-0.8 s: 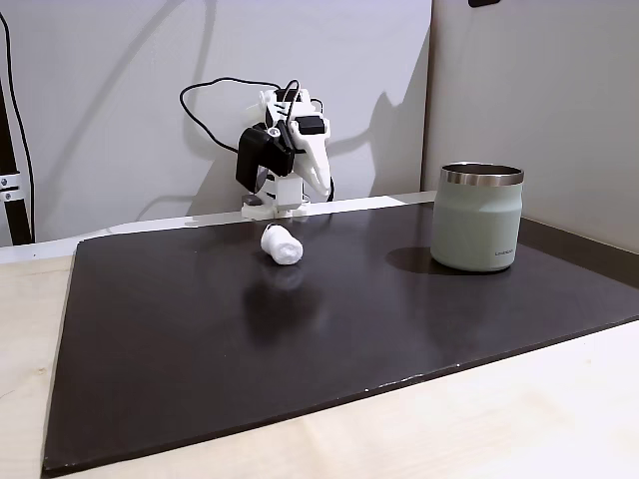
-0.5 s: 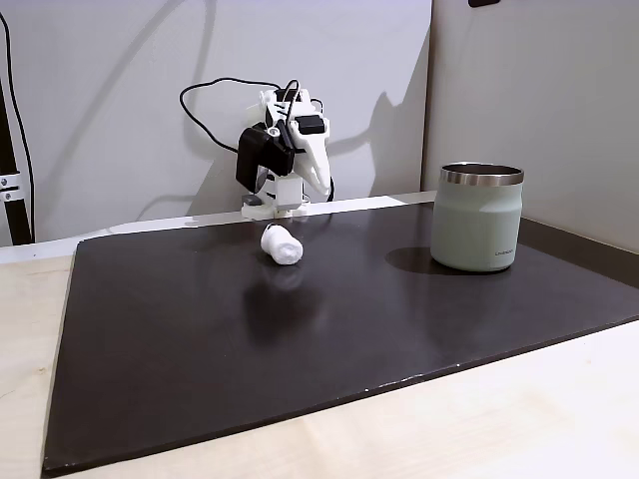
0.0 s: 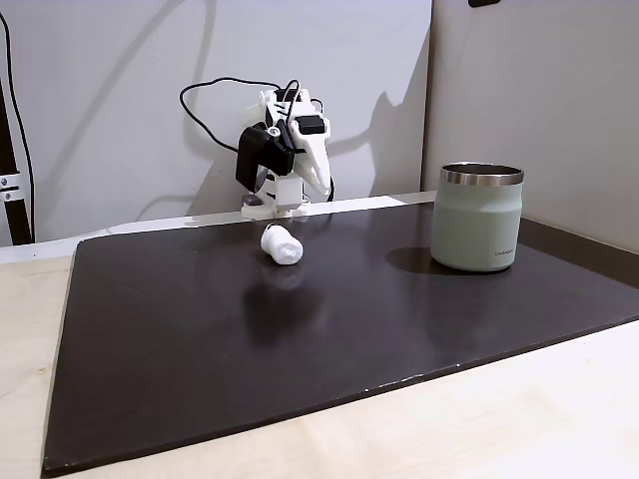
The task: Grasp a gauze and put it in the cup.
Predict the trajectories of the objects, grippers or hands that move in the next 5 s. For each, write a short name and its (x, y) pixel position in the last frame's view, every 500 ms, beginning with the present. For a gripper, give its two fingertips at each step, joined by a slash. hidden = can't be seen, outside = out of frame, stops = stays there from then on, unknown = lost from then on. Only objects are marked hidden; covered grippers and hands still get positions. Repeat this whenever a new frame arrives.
white gauze roll: (282, 244) (282, 244) (282, 244) (282, 244) (282, 244) (282, 244) (282, 244) (282, 245) (282, 244) (284, 225) (292, 181)
white robot gripper: (327, 195)/(324, 193) (333, 131)/(330, 130) (310, 87)/(309, 86) (294, 102)/(304, 122) (264, 113)/(301, 145) (255, 171)/(292, 183) (252, 224)/(289, 219) (267, 250)/(300, 242) (271, 260)/(296, 249) (279, 239)/(294, 231) (288, 196)/(302, 189)

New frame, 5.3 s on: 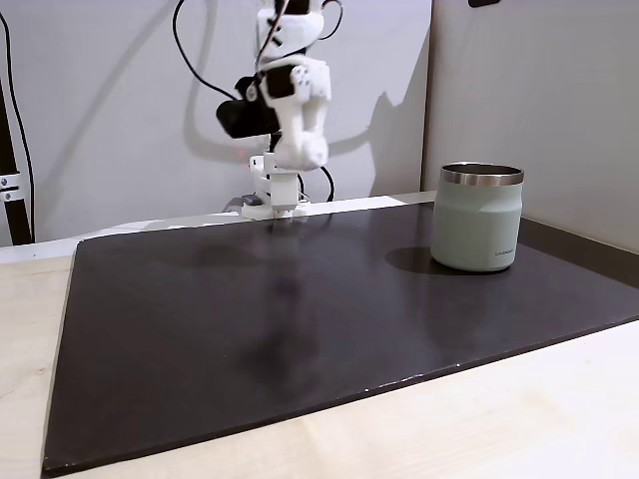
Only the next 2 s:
white gauze roll: (301, 151) (380, 129) (460, 129) (492, 136) (489, 139)
white robot gripper: (299, 166)/(310, 160) (385, 141)/(388, 137) (471, 139)/(467, 135) (507, 145)/(499, 140) (503, 148)/(496, 143)

